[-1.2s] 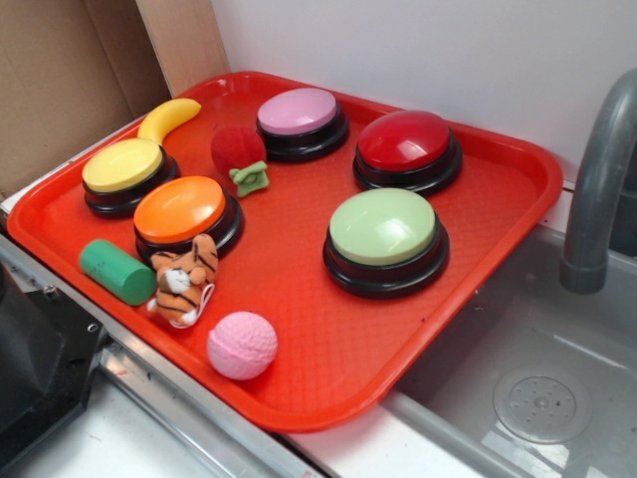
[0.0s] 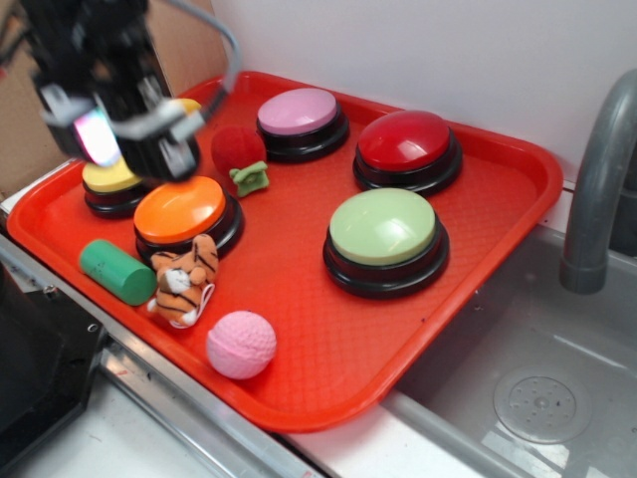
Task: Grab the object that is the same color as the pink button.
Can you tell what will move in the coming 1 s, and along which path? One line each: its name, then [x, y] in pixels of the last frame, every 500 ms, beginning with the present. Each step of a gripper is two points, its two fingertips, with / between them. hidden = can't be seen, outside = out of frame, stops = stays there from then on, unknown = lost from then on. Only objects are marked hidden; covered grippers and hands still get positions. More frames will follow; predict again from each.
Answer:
robot's right gripper: [112, 179]/[171, 191] [192, 304]/[252, 328] [206, 350]/[272, 380]

